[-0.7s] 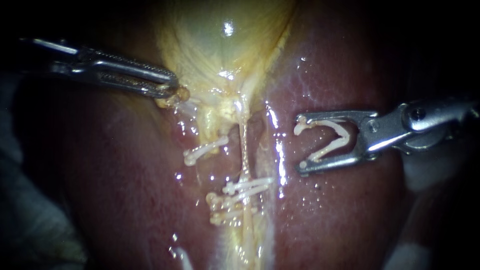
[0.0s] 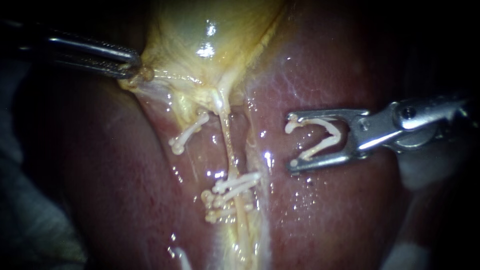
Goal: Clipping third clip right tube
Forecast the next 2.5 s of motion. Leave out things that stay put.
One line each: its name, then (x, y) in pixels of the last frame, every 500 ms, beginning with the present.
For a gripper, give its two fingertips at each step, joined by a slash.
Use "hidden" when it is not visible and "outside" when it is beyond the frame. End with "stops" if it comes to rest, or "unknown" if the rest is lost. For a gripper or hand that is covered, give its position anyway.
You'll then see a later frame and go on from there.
white surgical clip: (314, 138) (277, 140) (256, 140) (239, 147) (225, 155) (221, 152)
right gripper: (287, 116)/(289, 169) (254, 123)/(252, 167) (236, 124)/(231, 162) (218, 130)/(215, 168) (199, 141)/(202, 176) (195, 140)/(199, 172)

